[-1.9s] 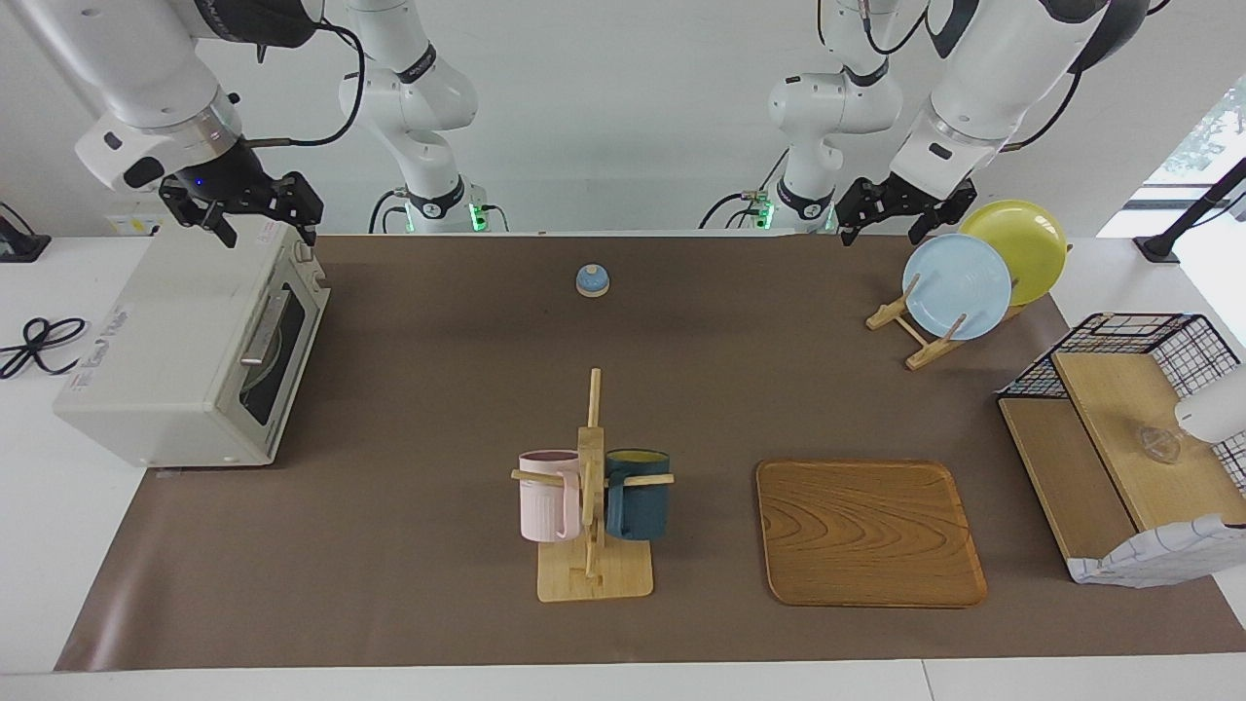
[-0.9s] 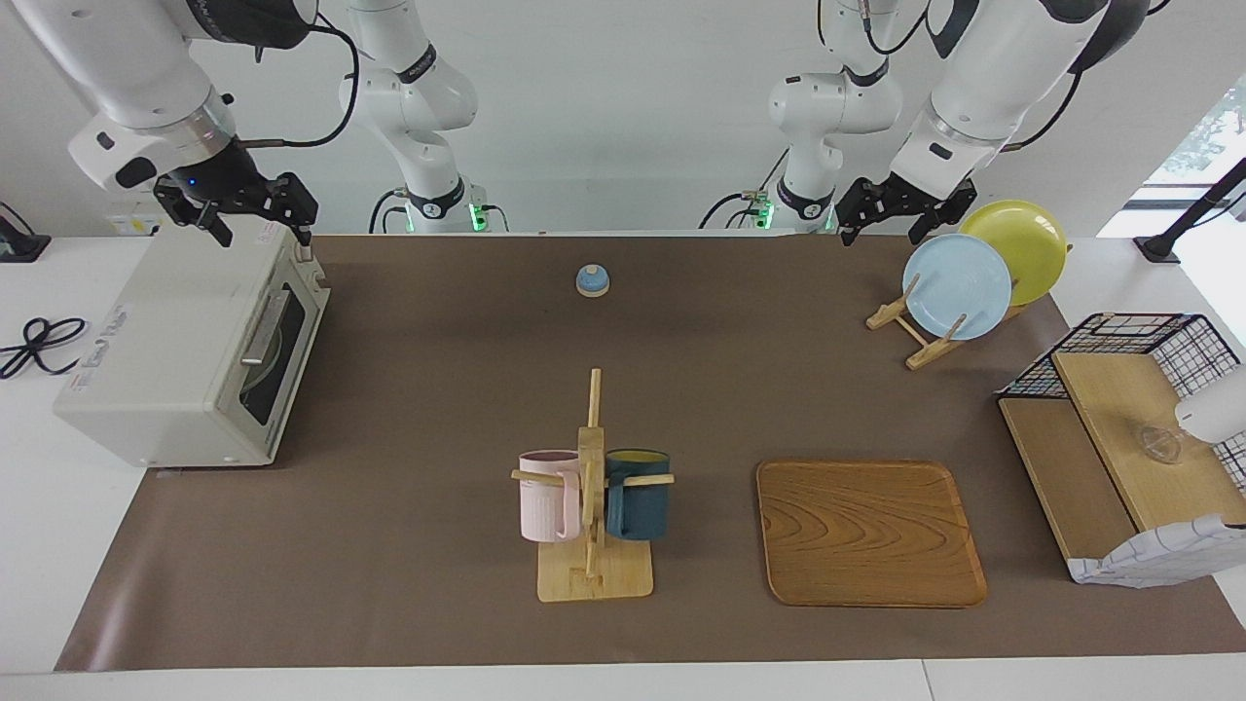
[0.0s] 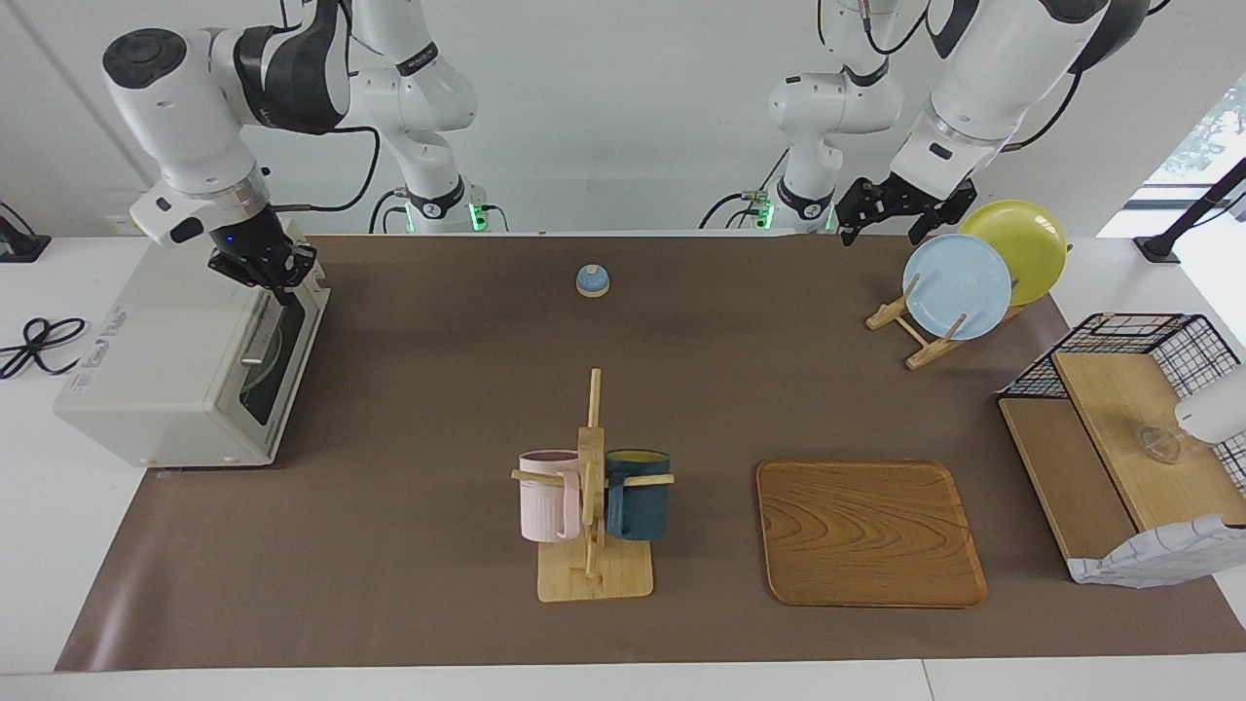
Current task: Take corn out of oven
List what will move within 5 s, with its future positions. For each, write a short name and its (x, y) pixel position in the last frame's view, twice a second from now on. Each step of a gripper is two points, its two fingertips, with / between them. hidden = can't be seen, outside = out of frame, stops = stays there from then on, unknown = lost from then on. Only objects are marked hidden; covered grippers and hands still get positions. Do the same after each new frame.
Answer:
toaster oven door: (284, 362) (284, 362) (284, 362) (284, 362) (287, 362) (304, 365) (327, 372) (337, 380) stops
yellow corn cob: hidden hidden hidden hidden hidden (252, 350) (264, 350) (277, 349) stops
robot's right gripper: (286, 300)/(287, 300) (269, 312)/(270, 312) (266, 319)/(266, 319) (266, 319)/(266, 319) (273, 322)/(274, 322) (326, 341)/(327, 341) (373, 377)/(373, 377) (392, 397)/(392, 397) (397, 407)/(397, 407) (378, 378)/(400, 379) (327, 351)/(347, 356)

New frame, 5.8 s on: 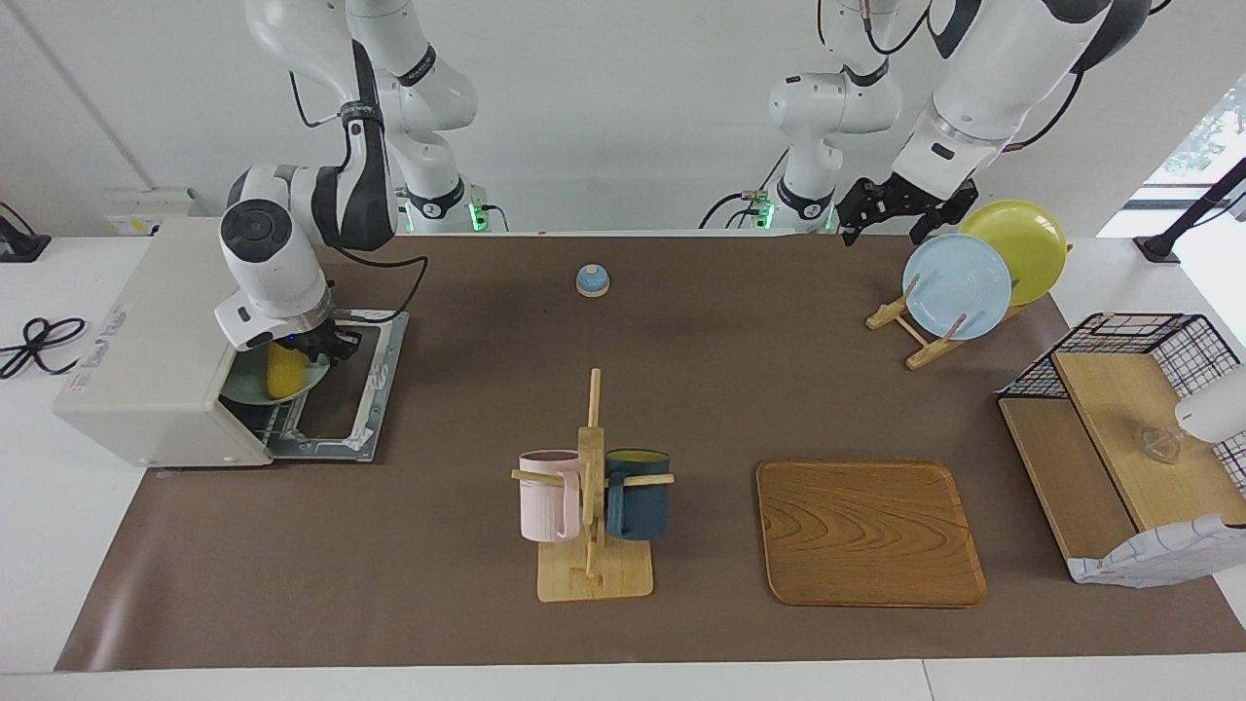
pale green plate: (273, 362) (273, 362) (273, 362) (301, 359) (386, 353) (519, 350) (578, 358) (587, 362) stops
yellow corn cob: (286, 354) (286, 354) (288, 354) (308, 352) (375, 347) (513, 342) (578, 350) (588, 356) stops
robot's left gripper: (852, 240)/(914, 238) (852, 240)/(914, 238) (852, 240)/(914, 238) (854, 241)/(916, 239) (860, 243)/(922, 240) (863, 246)/(925, 243) (872, 249)/(934, 245) (874, 251)/(936, 247) (868, 255)/(930, 252) (787, 276)/(848, 275) (656, 316)/(712, 314)
robot's right gripper: (314, 357)/(333, 361) (316, 359)/(333, 362) (324, 362)/(335, 364) (345, 361)/(347, 361) (439, 345)/(441, 345) (587, 360)/(588, 360) (629, 365)/(630, 365) (627, 366)/(648, 372) (561, 353)/(576, 359) (463, 364)/(464, 364) (420, 371)/(421, 371)

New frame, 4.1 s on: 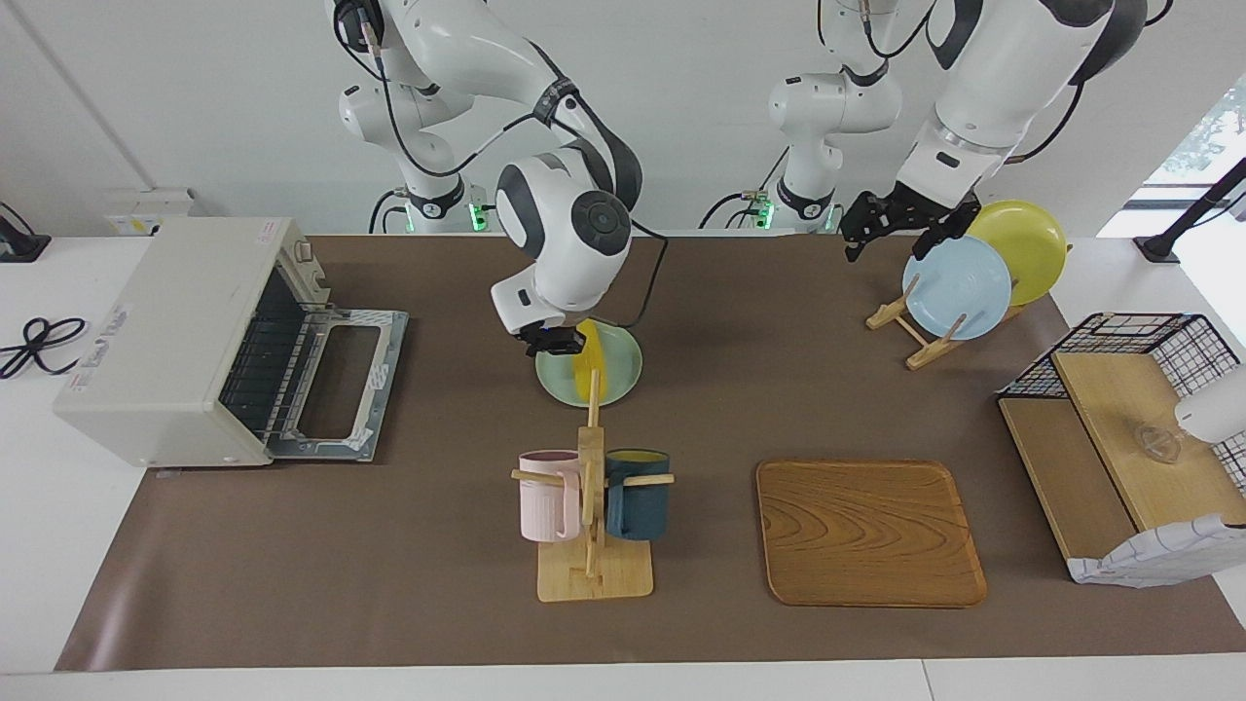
toaster oven door: (341, 384) (341, 384) (341, 384) (340, 383) (329, 375) (291, 362) stops
yellow corn cob: (590, 358) (594, 357) (598, 357) (601, 360) (600, 360) (603, 363) (638, 380) (760, 435) (859, 499) (868, 527) (861, 536)
robot's left gripper: (855, 256)/(918, 254) (748, 287)/(808, 285) (626, 328)/(680, 326) (575, 359)/(625, 355) (571, 364)/(620, 360) (579, 366)/(607, 363) (611, 385)/(640, 379) (757, 447)/(788, 441) (849, 517)/(880, 512) (851, 542)/(882, 538) (849, 542)/(890, 537)
robot's right gripper: (530, 352)/(533, 353) (441, 370)/(442, 371) (410, 373)/(411, 374) (399, 373)/(400, 373) (383, 360)/(383, 360) (286, 315)/(287, 315) (268, 307)/(269, 308) (253, 250)/(253, 250) (269, 253)/(270, 253) (262, 253)/(311, 253) (246, 249)/(319, 248)

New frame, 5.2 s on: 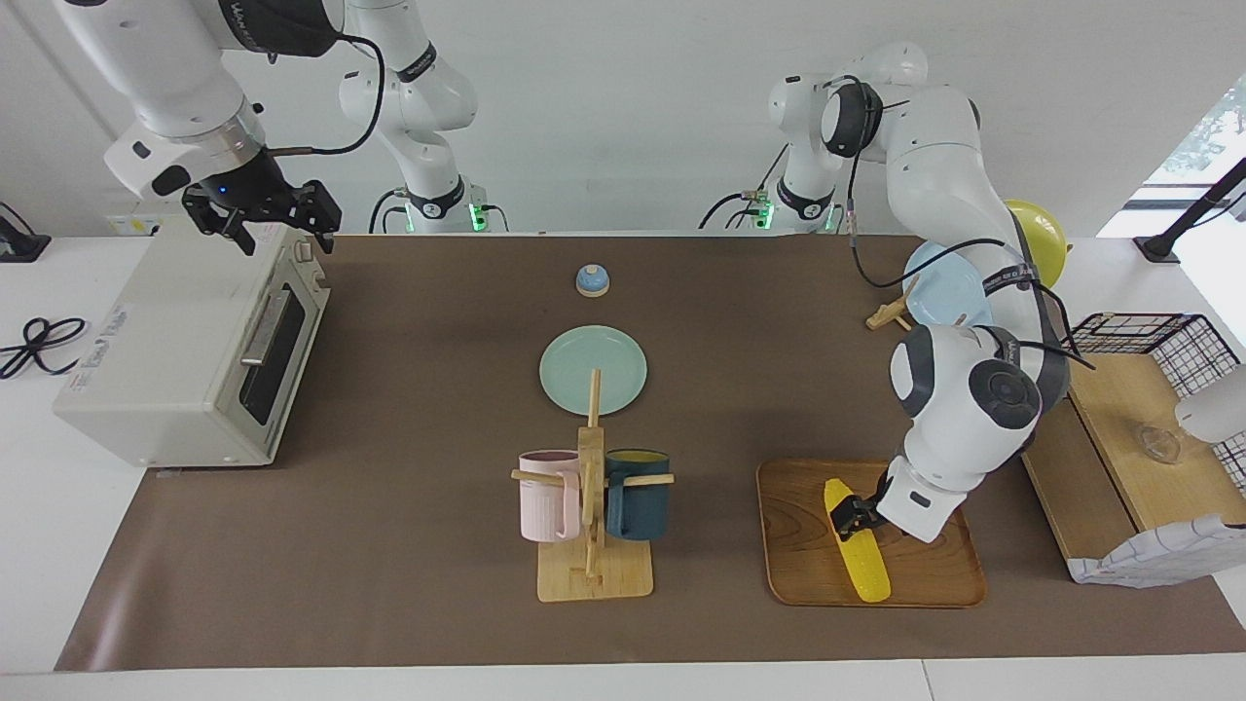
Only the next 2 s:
robot's left gripper: (846, 537)/(902, 531) (871, 445)/(933, 439) (887, 312)/(952, 306) (863, 262)/(924, 255) (861, 261)/(922, 254)
robot's right gripper: (252, 249)/(325, 248) (247, 252)/(319, 251) (239, 250)/(311, 251) stops

